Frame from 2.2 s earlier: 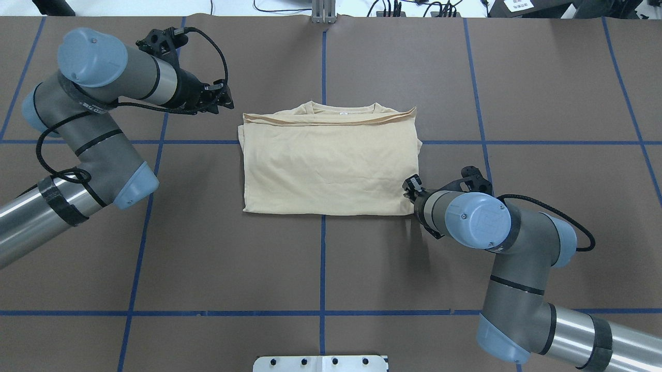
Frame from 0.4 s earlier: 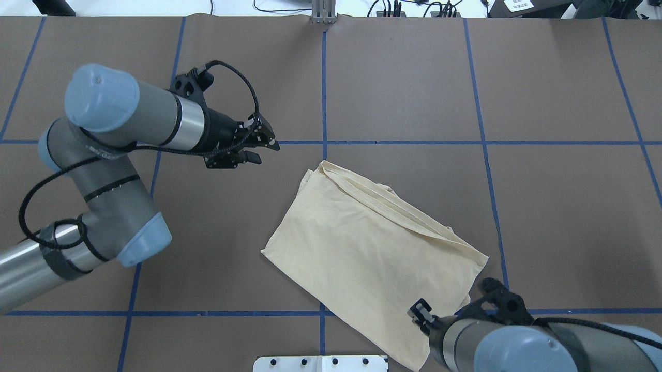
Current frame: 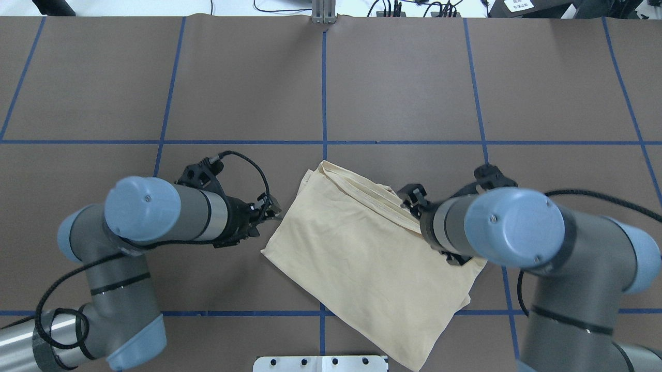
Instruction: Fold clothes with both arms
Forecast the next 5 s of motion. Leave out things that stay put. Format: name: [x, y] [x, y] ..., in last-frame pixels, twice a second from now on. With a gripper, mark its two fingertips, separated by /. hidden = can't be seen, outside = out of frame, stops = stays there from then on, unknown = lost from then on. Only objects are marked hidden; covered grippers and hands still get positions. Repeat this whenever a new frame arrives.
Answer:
cream T-shirt: [374, 258] [374, 258] [374, 258] [374, 258] [374, 257] [365, 249] [310, 203] [303, 196] stops
robot's left gripper: [258, 228]/[279, 213] [261, 264]/[282, 250] [262, 262]/[281, 249] [264, 258]/[282, 246] [271, 253]/[277, 249] [271, 207]/[271, 207] [245, 123]/[245, 123] [231, 107]/[251, 95] stops
robot's right gripper: [406, 209]/[434, 247] [400, 146]/[426, 178] [400, 142]/[425, 173] [402, 146]/[427, 176] [402, 150]/[426, 180] [402, 154]/[427, 183] [397, 161]/[422, 190] [370, 192]/[394, 222] [348, 240]/[371, 272] [345, 254]/[366, 286] [343, 255]/[356, 278]

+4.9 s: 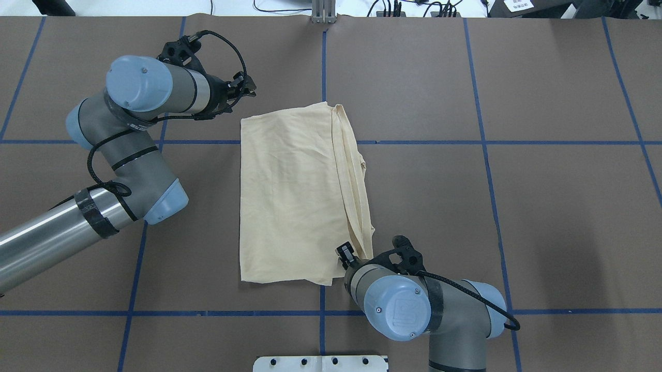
robot's left gripper: [231, 107]/[253, 93] [231, 107]/[253, 93] [232, 107]/[254, 92] [225, 122]/[247, 107] [226, 199]/[254, 173] [233, 252]/[258, 227] [241, 279]/[264, 254] [240, 288]/[265, 262] [244, 288]/[266, 266] [250, 290]/[267, 273] [253, 293]/[266, 280]
robot's right gripper: [344, 256]/[357, 280] [343, 246]/[354, 269] [343, 246]/[349, 258] [346, 251]/[348, 253] [351, 254]/[352, 256] stops

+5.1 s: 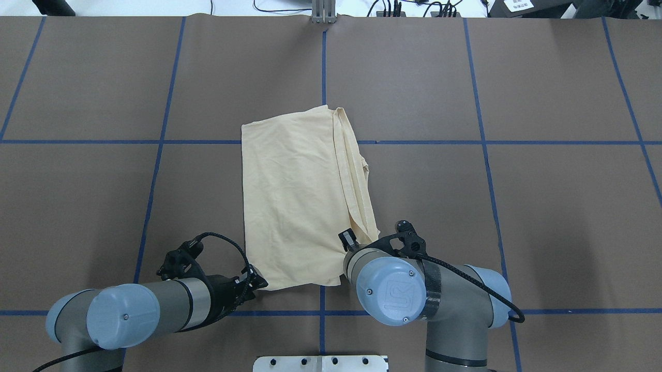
cream T-shirt: [304, 200] [304, 200] [307, 208] [304, 215] [300, 208] [295, 196] [291, 184] stops
robot's left gripper: [253, 292]/[266, 281] [258, 287]/[259, 287] [254, 289]/[254, 289] [244, 286]/[244, 286] [253, 203]/[253, 203] [236, 175]/[236, 175] [212, 148]/[222, 140] [191, 142]/[219, 120] [143, 124]/[176, 116] [36, 123]/[67, 135] outside
robot's right gripper: [352, 254]/[354, 256] [352, 254]/[354, 256] [356, 255]/[358, 257] [377, 249]/[378, 252] [347, 178]/[348, 180] [324, 160]/[326, 162] [307, 111]/[318, 122] [340, 64]/[368, 90] [417, 78]/[450, 95] [529, 88]/[567, 96] [645, 115]/outside

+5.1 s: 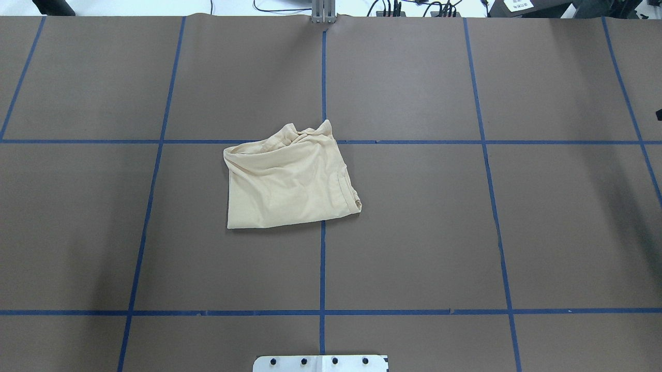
robot's right gripper: [658, 118]/outside outside outside outside outside outside outside outside outside outside outside

